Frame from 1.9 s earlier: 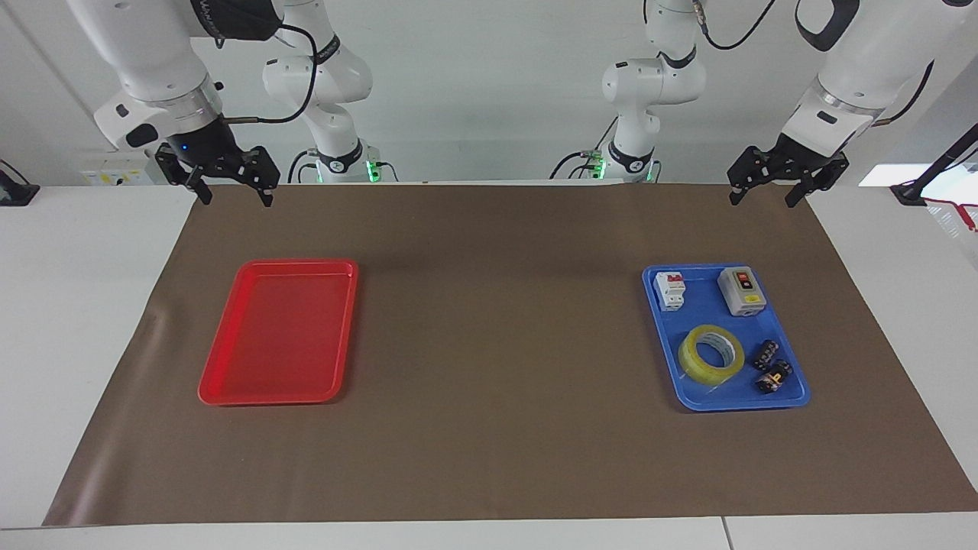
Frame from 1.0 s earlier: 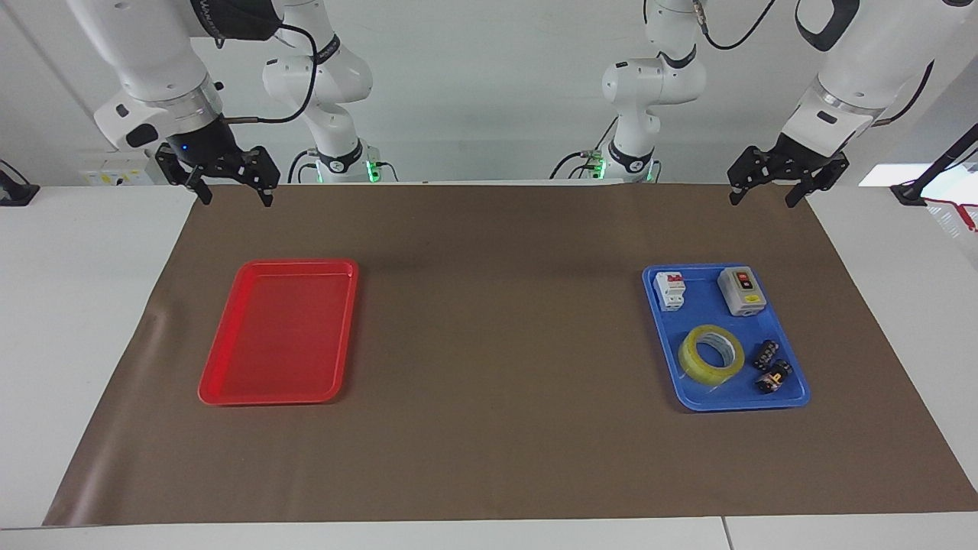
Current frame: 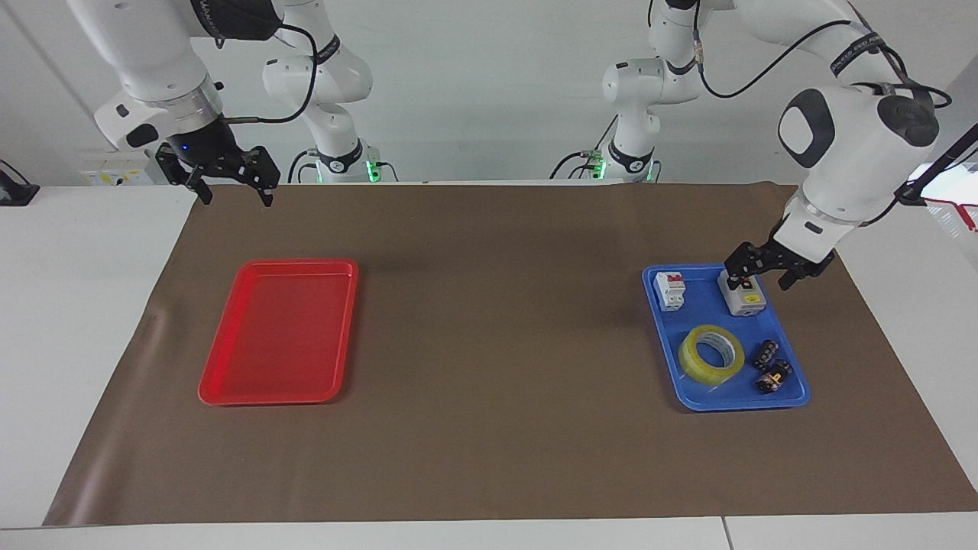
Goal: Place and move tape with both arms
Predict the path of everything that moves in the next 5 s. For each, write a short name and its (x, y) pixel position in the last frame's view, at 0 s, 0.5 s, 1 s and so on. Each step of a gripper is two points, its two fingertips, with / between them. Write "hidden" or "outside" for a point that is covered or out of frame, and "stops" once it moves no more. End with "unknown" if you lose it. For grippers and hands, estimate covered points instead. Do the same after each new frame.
yellow tape roll: (711, 353) (711, 353) (711, 353) (711, 353) (710, 349) (709, 333) (653, 327) (562, 323) (522, 324) stops
robot's left gripper: (737, 283)/(785, 283) (737, 321)/(781, 318) (733, 346)/(775, 343) (724, 355)/(763, 350) (735, 356)/(746, 354) (736, 333)/(745, 332) (682, 324)/(691, 322) (571, 317)/(579, 314) (532, 320)/(541, 317) (517, 320)/(546, 310) (565, 316)/(606, 303)

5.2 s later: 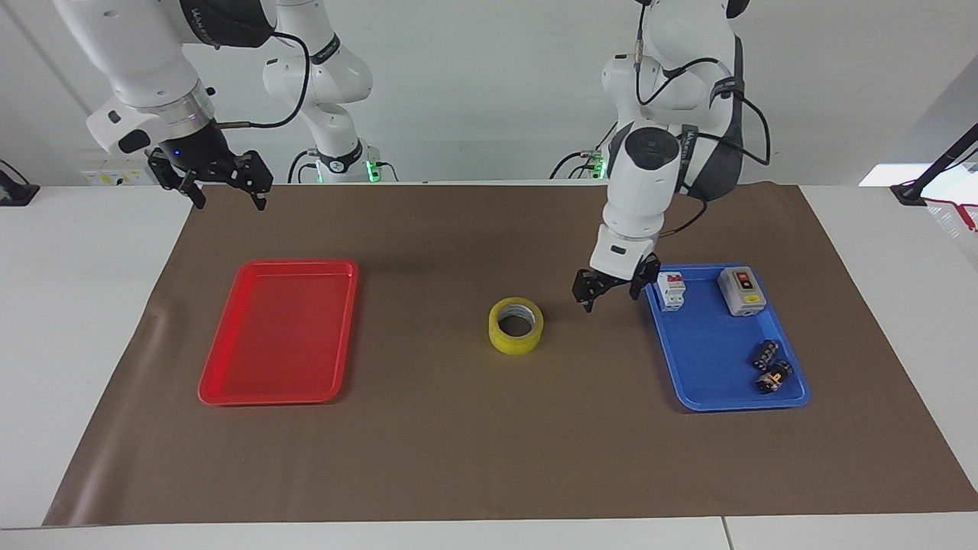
yellow tape roll: (515, 325) (515, 325) (515, 325) (515, 325) (515, 325) (515, 325) (517, 321) (480, 316) (393, 313) (294, 310) (287, 310)
robot's left gripper: (593, 307)/(635, 296) (671, 271)/(716, 266) (715, 242)/(763, 238) (725, 221)/(775, 220) (746, 211)/(797, 211) (740, 211)/(791, 212) (744, 219)/(795, 219) stops
robot's right gripper: (203, 204)/(259, 206) (289, 237)/(343, 233) (446, 293)/(490, 286) (469, 321)/(513, 316) (473, 334)/(514, 328) (475, 333)/(514, 327) (492, 333)/(501, 331) (460, 325)/(470, 324) (322, 315)/(334, 313) (258, 323)/(270, 321) (261, 324)/(271, 322)

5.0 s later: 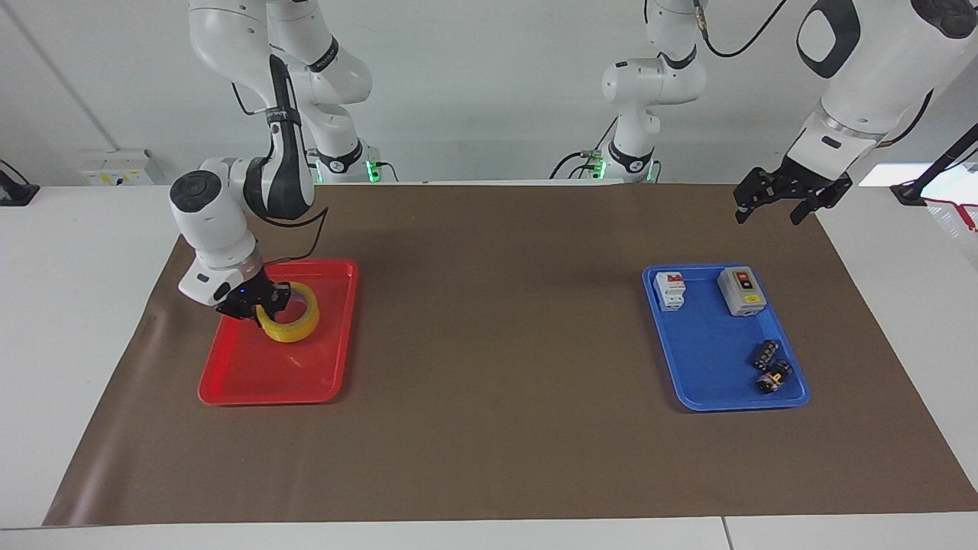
robot's right gripper: (261, 324)/(271, 322) (266, 325)/(276, 323) (253, 327)/(284, 321) (227, 303)/(275, 305) (194, 232)/(249, 237) (191, 221)/(246, 227) (194, 217)/(248, 224) (198, 211)/(250, 220) (204, 211)/(257, 219) (200, 200)/(256, 207) (201, 200)/(258, 206)

